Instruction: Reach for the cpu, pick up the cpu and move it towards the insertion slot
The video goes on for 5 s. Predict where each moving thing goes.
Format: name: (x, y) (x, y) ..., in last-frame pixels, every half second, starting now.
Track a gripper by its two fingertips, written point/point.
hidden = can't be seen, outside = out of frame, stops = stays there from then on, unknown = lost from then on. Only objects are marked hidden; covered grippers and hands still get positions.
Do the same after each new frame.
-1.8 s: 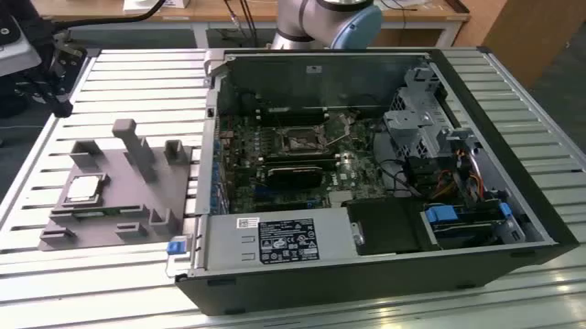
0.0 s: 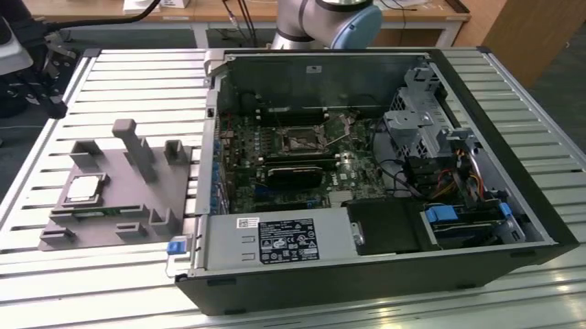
black two-finger gripper: (0, 112)/(58, 114) (0, 115)/(53, 116) (0, 118)/(49, 119) (0, 121)/(44, 121) (0, 124)/(39, 123) (1, 128)/(43, 126) (2, 133)/(49, 130) (3, 137)/(55, 134) (7, 141)/(59, 138) (11, 146)/(62, 143) (16, 150)/(65, 147)

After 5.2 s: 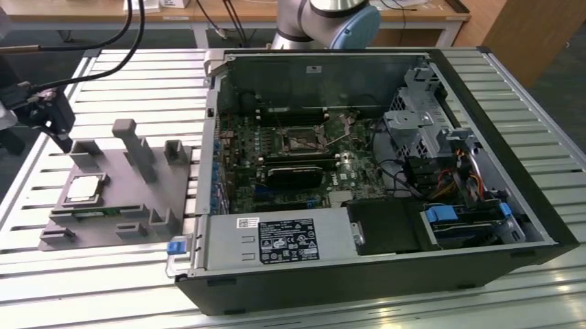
black two-finger gripper: (17, 152)/(67, 149) (20, 156)/(70, 154) (22, 161)/(74, 158) (25, 165)/(77, 161) (28, 168)/(80, 165) (31, 172)/(82, 168) (33, 174)/(84, 170) (35, 176)/(86, 172) (38, 178)/(88, 173) (41, 180)/(91, 176) (43, 182)/(94, 178)

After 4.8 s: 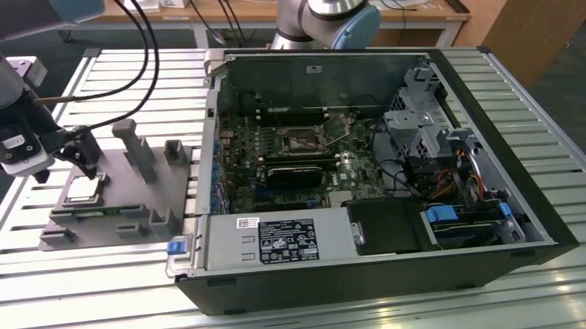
black two-finger gripper: (42, 181)/(92, 177) (45, 184)/(95, 180) (49, 186)/(97, 182) (52, 189)/(99, 184) (56, 191)/(99, 186) (59, 192)/(100, 187) (60, 193)/(100, 189) (62, 194)/(100, 190) stops

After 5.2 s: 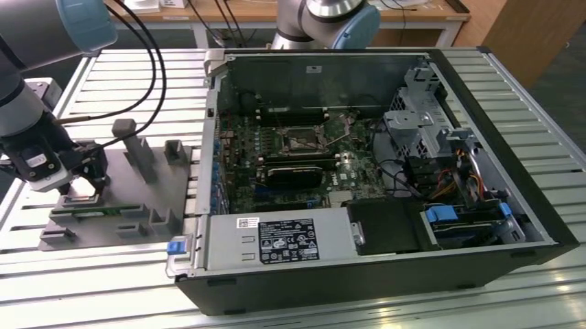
silver square CPU: (83, 187) (83, 187) (82, 186) (79, 184) (75, 180) (70, 174) (66, 170) (61, 165) (56, 160) (51, 155) (47, 151)
black two-finger gripper: (65, 193)/(100, 189) (66, 192)/(99, 189) (66, 191)/(98, 187) (64, 189)/(95, 185) (60, 185)/(92, 181) (54, 179)/(88, 176) (50, 176)/(84, 172) (45, 171)/(80, 168) (40, 166)/(76, 164) (36, 161)/(72, 159) (31, 156)/(68, 154)

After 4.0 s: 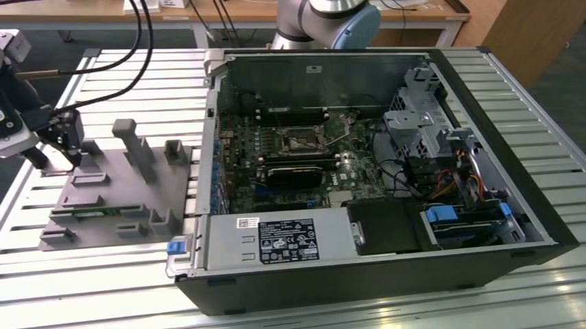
silver square CPU: (56, 160) (51, 155) (47, 151) (43, 146) (38, 142) (33, 137) (28, 131) (22, 126) (17, 119) (12, 112) (8, 105)
black two-finger gripper: (40, 166)/(76, 164) (36, 161)/(72, 159) (31, 156)/(68, 154) (26, 151)/(63, 149) (21, 146)/(59, 144) (16, 141)/(55, 138) (10, 136)/(50, 133) (4, 130)/(45, 127) (2, 123)/(39, 120) (2, 116)/(34, 113) (1, 109)/(28, 106)

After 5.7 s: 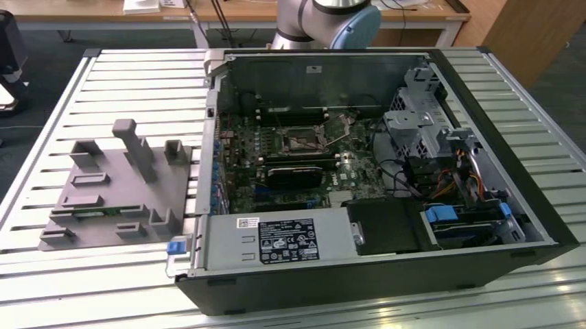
silver square CPU: (1, 95) (0, 94) (2, 94) (6, 93) (15, 93) (25, 93) (37, 93) (46, 92) (52, 92) (59, 92) (65, 91)
black two-finger gripper: (0, 99)/(20, 96) (0, 98)/(19, 95) (0, 97)/(23, 95) (0, 97)/(28, 94) (1, 97)/(39, 94) (3, 97)/(49, 94) (16, 96)/(62, 93) (25, 96)/(71, 93) (32, 96)/(77, 93) (39, 95)/(83, 93) (46, 95)/(89, 93)

